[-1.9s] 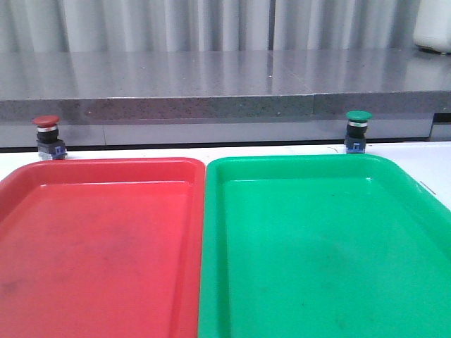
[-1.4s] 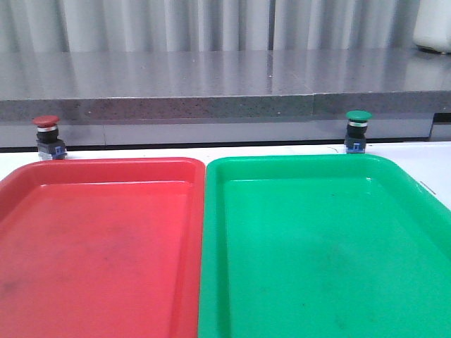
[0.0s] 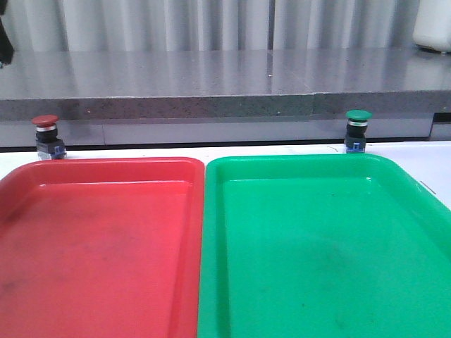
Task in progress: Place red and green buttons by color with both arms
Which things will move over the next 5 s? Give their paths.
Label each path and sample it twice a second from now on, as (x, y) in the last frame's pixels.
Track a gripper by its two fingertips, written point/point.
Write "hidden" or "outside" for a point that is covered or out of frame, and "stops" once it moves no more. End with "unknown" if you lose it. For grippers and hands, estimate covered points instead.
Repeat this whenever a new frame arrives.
red push button: (49, 138) (42, 120) (34, 103) (13, 63) (20, 151) (61, 199) (68, 208) stops
robot's left gripper: outside (28, 135)/(65, 135) (37, 130)/(58, 130) outside/(20, 40) (17, 126)/(47, 129) (67, 182)/(93, 187) (75, 201)/(107, 207) (36, 153)/(81, 160) outside outside outside

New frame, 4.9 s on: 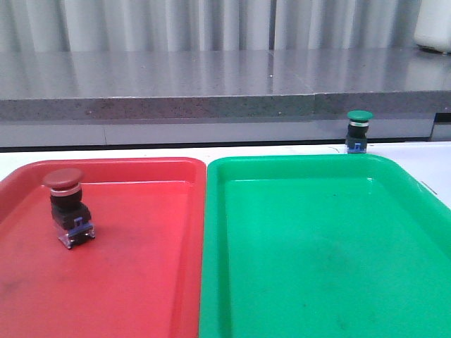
green push button: (357, 132) (357, 132) (357, 132) (358, 132) (360, 131) (370, 71) (375, 78) (368, 144) (360, 203) stops
robot's right gripper: outside outside (379, 89)/(426, 87) (339, 120)/(376, 121) (342, 133)/(363, 133) (352, 66)/(375, 66) (344, 58)/(371, 53) (334, 173)/(358, 163) (328, 179)/(353, 169) (324, 166)/(355, 156) (400, 81)/(440, 74)

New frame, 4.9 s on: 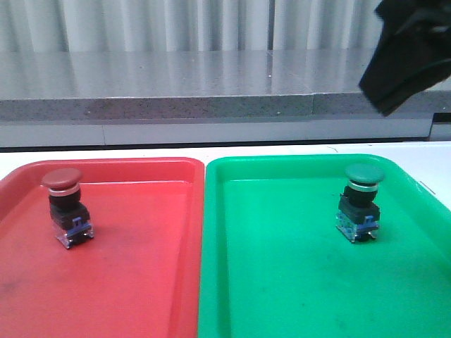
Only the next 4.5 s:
robot's right gripper: (360, 102)/(397, 95) outside outside outside outside outside outside outside outside outside

